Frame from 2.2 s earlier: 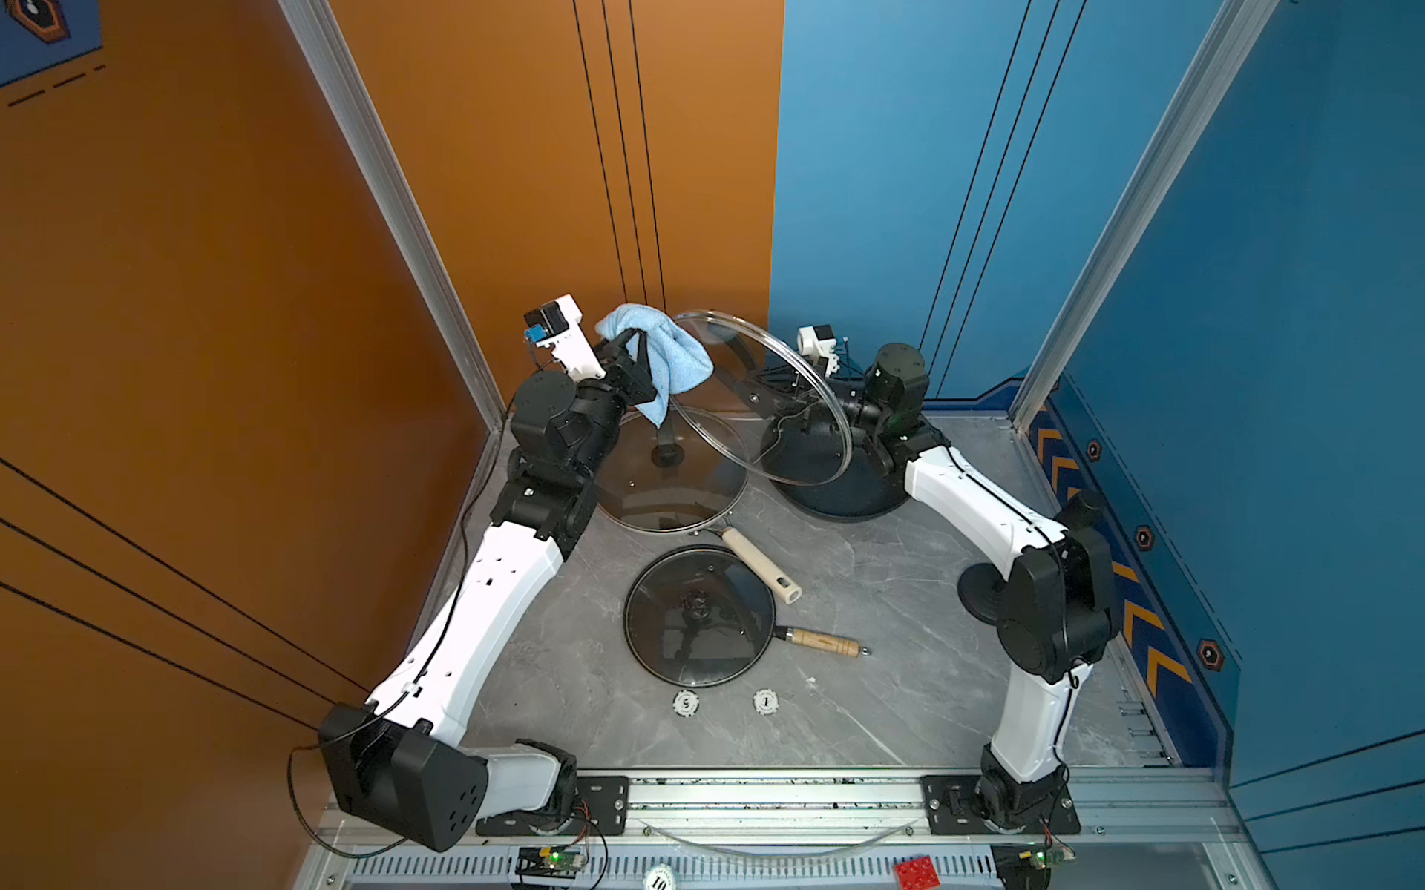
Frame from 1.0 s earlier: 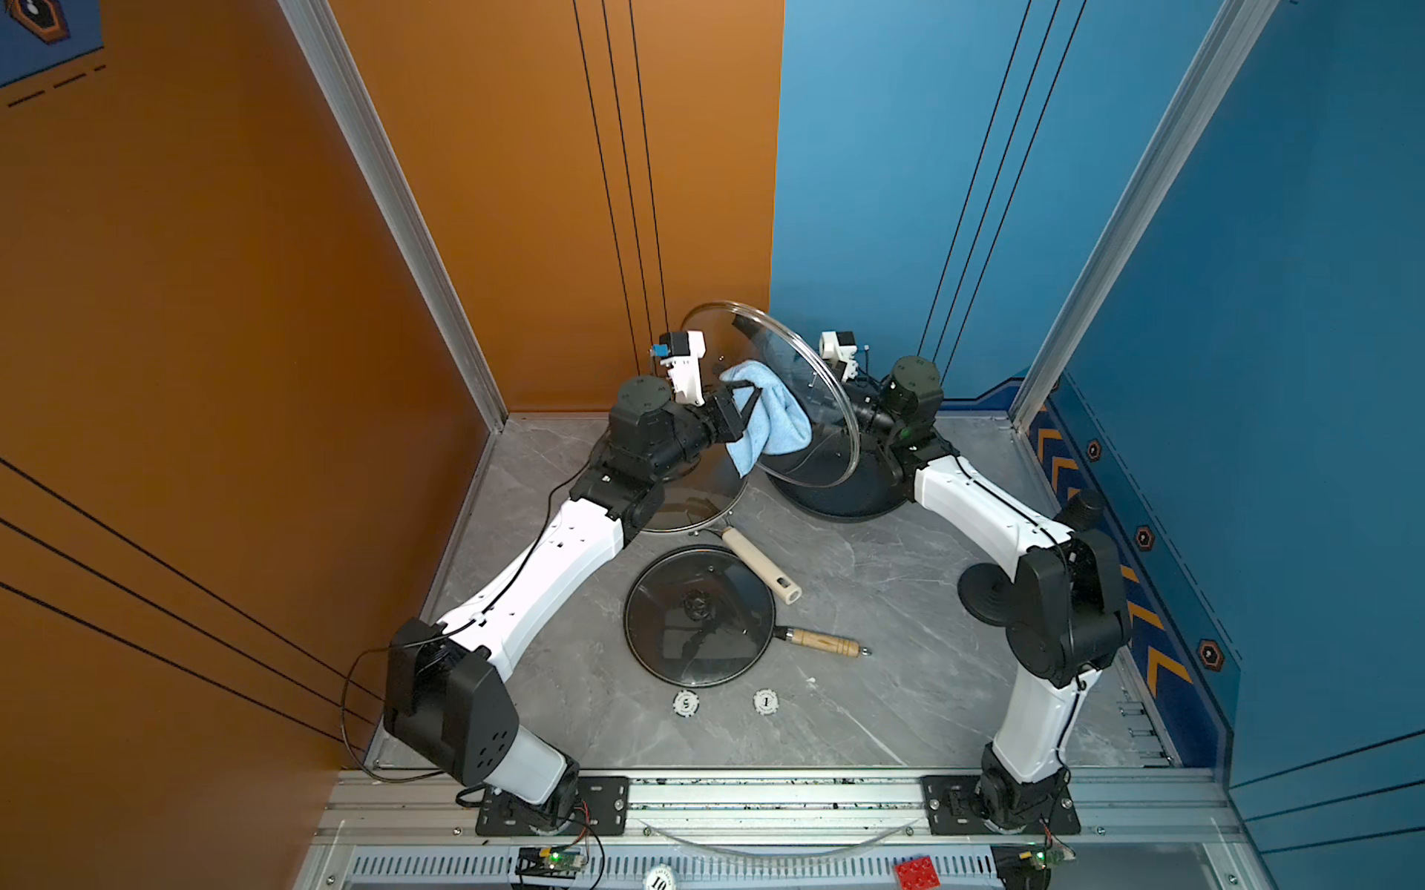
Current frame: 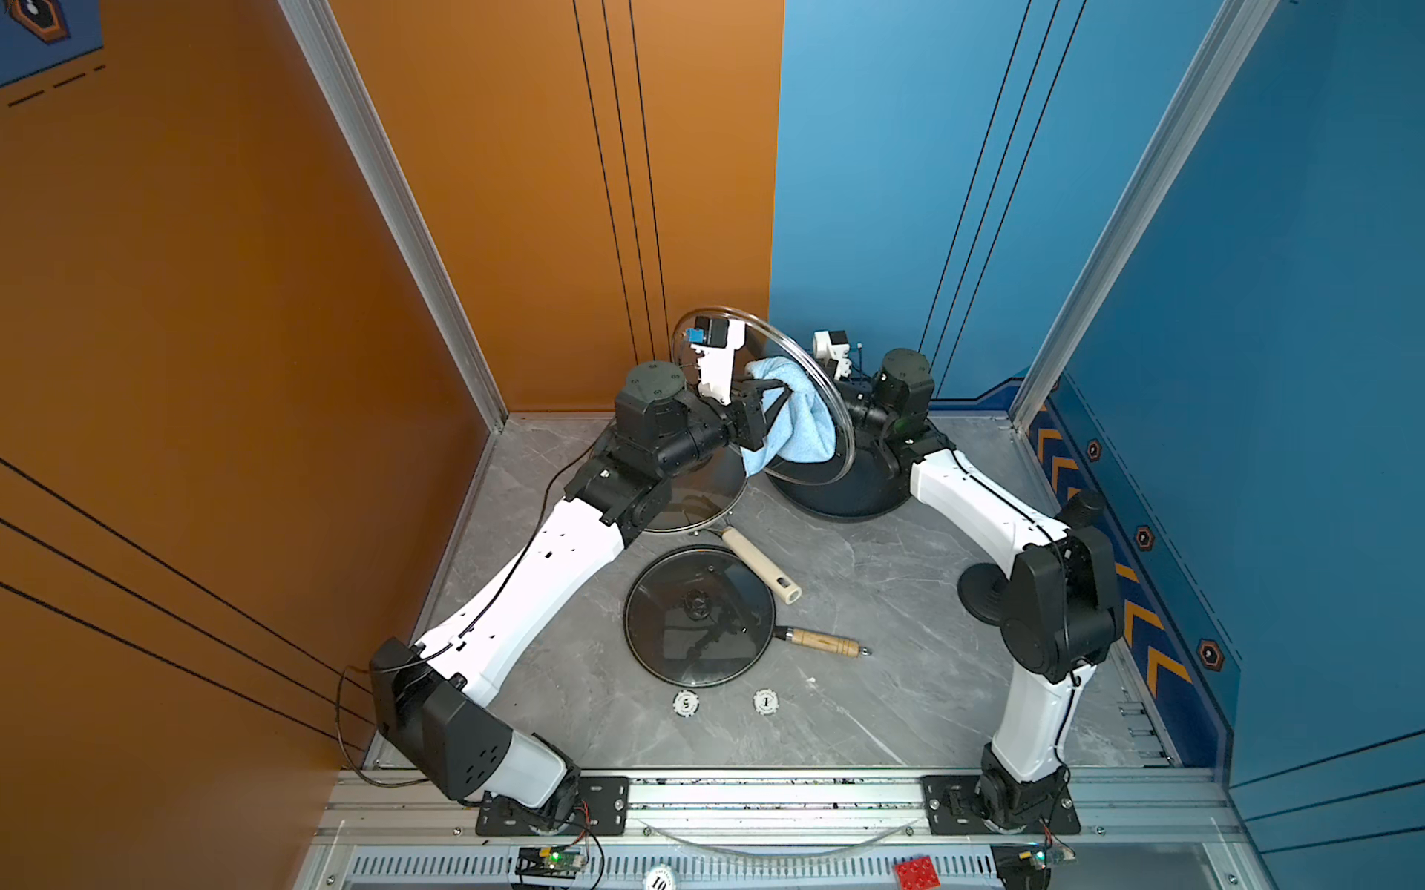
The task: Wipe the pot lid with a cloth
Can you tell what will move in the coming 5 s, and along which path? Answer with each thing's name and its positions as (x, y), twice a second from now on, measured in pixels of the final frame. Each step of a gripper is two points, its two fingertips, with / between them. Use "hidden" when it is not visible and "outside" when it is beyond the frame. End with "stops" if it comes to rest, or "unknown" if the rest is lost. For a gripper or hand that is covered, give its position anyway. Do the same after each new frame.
glass pot lid: (764, 396) (771, 400) (792, 409) (816, 426) (830, 424) (834, 432) (822, 438) (810, 446) (809, 457) (805, 466) (792, 475)
light blue cloth: (790, 414) (766, 464) (696, 441) (698, 426) (729, 437) (702, 434) (747, 435) (740, 431) (720, 422) (734, 421) (682, 397)
robot's left gripper: (784, 383)/(794, 386) (777, 447)/(786, 449) (670, 408)/(681, 407) (652, 395)/(664, 395) (771, 452)/(781, 454) (690, 425)/(700, 424) (760, 411)/(772, 415) (722, 417)/(733, 417) (732, 407)/(744, 406) (736, 406)/(746, 402) (646, 406)/(657, 401)
robot's right gripper: (759, 374)/(759, 386) (769, 372)/(768, 384) (791, 377)/(792, 389) (802, 406)/(820, 402) (813, 384)/(832, 379) (817, 402)/(836, 395) (798, 413)/(817, 405) (791, 419)/(809, 410) (790, 423)/(808, 412) (781, 434)/(798, 423) (784, 436)/(800, 423)

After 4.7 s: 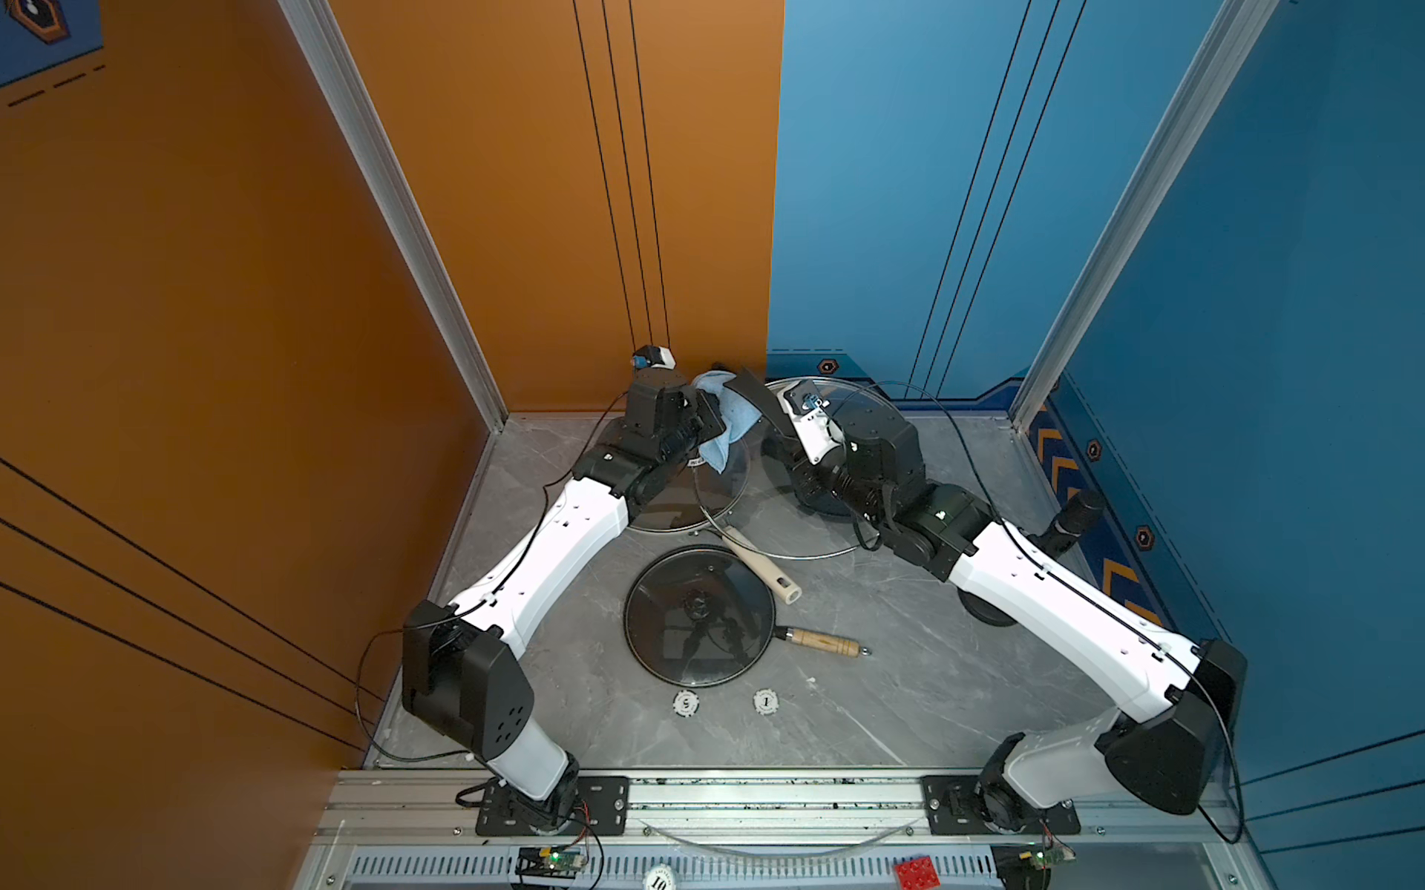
glass pot lid: (804, 467) (783, 480) (759, 507) (757, 506) (765, 497) (764, 496) (774, 490) (810, 451) (856, 392) (870, 372) (861, 393)
light blue cloth: (721, 416) (656, 385) (734, 398) (727, 421) (717, 411) (809, 425) (725, 432) (702, 427) (769, 432) (786, 468) (701, 483)
robot's left gripper: (705, 405)/(715, 400) (615, 371)/(628, 367) (727, 379)/(739, 381) (737, 414)/(747, 416) (666, 422)/(677, 422) (804, 407)/(813, 412) (694, 414)/(707, 415) (647, 429)/(658, 427) (771, 398)/(785, 400) (791, 456)/(803, 461) (665, 444)/(679, 446)
robot's right gripper: (780, 437)/(797, 425) (765, 450)/(777, 433) (720, 514)/(723, 493) (726, 498)/(729, 477) (731, 494)/(734, 473) (726, 493)/(729, 473) (730, 495)/(734, 475) (790, 424)/(807, 414) (857, 371)/(874, 380) (901, 353)/(917, 364) (838, 375)/(855, 376)

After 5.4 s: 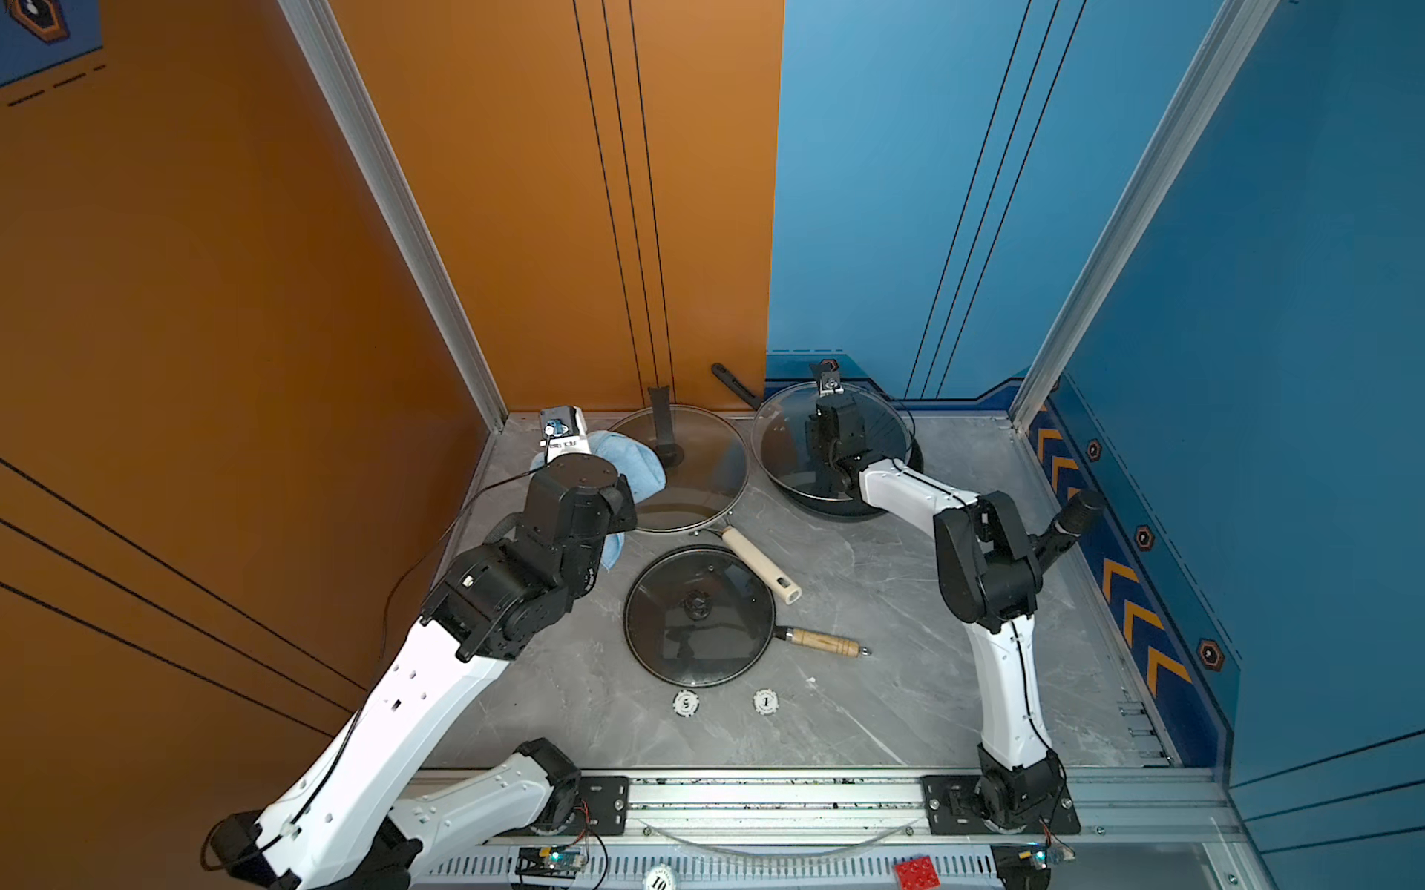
light blue cloth: (610, 483) (604, 480) (608, 482) (610, 481) (614, 481) (621, 484) (632, 482) (664, 481) (788, 503) (836, 542) (856, 587)
robot's left gripper: (592, 469)/(607, 467) (588, 469)/(603, 466) (593, 468)/(607, 465) (592, 467)/(606, 465) (598, 469)/(613, 466) (608, 470)/(622, 468) (613, 471)/(627, 469) (619, 465)/(632, 462) (761, 482)/(773, 486) (837, 509)/(884, 537) (747, 469)/(802, 489)
robot's right gripper: (824, 415)/(839, 414) (835, 420)/(850, 419) (833, 428)/(848, 427) (836, 433)/(851, 432) (834, 429)/(850, 429) (837, 431)/(852, 430) (830, 430)/(853, 428) (823, 394)/(877, 392) (884, 338)/(950, 347) (945, 366)/(1019, 381) (941, 392)/(1012, 404)

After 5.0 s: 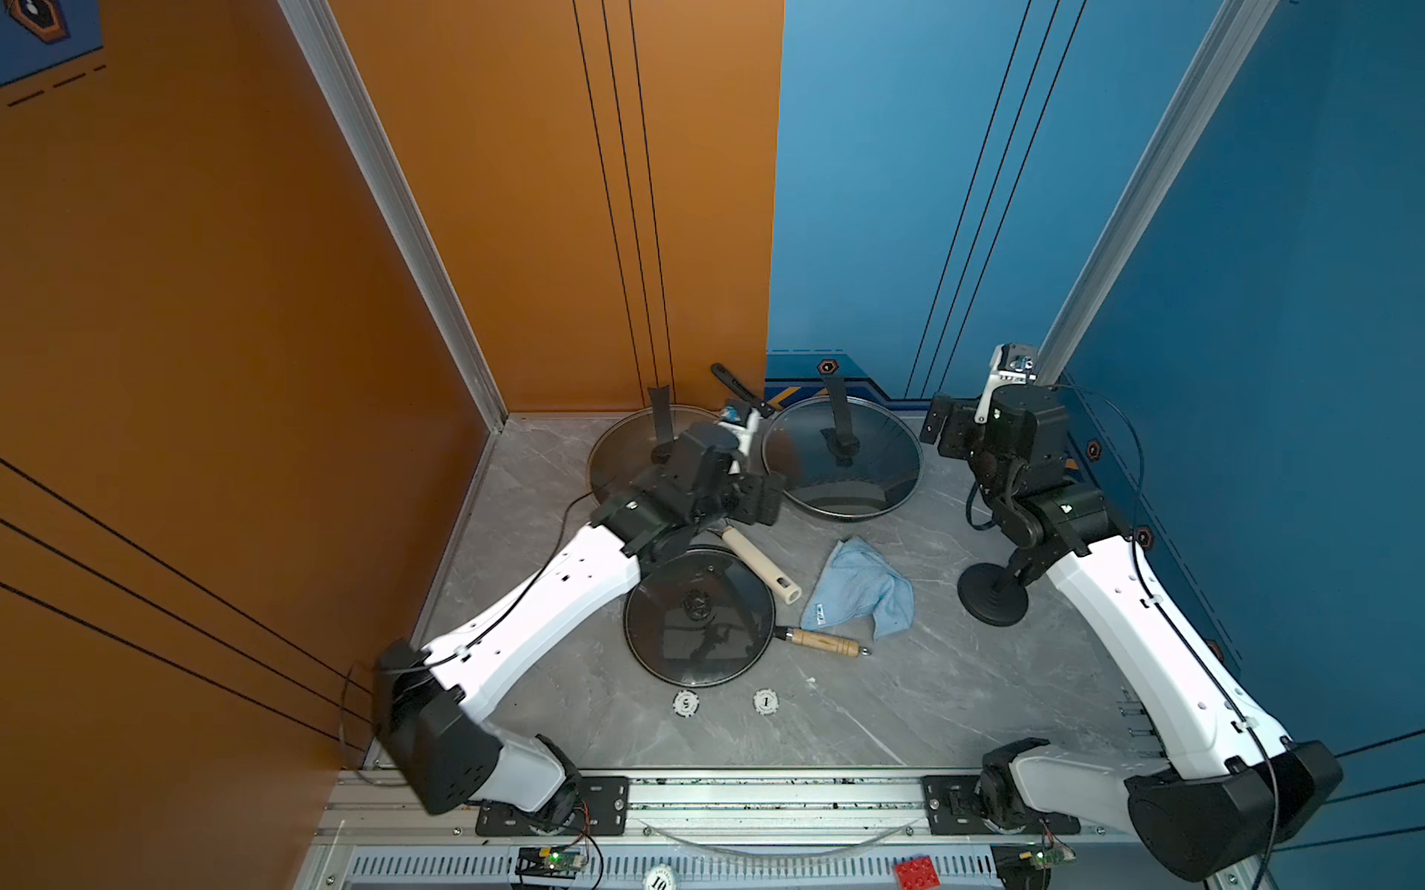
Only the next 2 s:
robot's left gripper: (725, 464)/(782, 481) (534, 547)/(593, 537) (547, 556)/(601, 549) (544, 543)/(597, 536) (544, 540)/(597, 533)
robot's right gripper: (937, 397)/(1007, 408) (897, 536)/(960, 534) (952, 554)/(1014, 569) (957, 547)/(1016, 564) (937, 538)/(993, 550)

